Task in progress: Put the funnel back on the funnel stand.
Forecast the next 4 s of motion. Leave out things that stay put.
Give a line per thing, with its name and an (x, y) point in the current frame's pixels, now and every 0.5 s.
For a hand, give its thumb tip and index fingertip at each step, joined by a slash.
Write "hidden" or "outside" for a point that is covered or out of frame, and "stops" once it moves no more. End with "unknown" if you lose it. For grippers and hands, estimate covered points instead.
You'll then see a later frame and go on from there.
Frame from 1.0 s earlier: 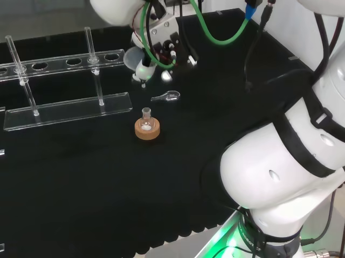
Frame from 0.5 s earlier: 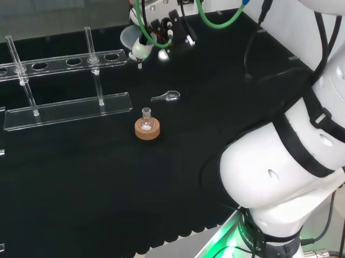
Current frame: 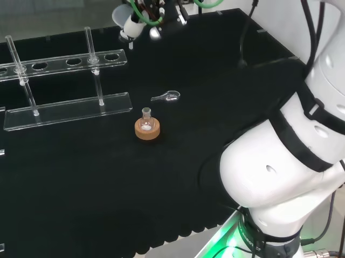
translucent plastic funnel: (126, 23) (118, 19) (114, 24) (109, 28) (109, 34) (109, 40) (110, 50) stops
robot hand: (123, 39)/(130, 17) (116, 33)/(122, 13) (112, 37)/(118, 17) (107, 41)/(112, 21) (107, 46)/(111, 24) (108, 53)/(110, 28) (105, 59)/(105, 26) (106, 55)/(106, 15) (115, 47)/(116, 5)

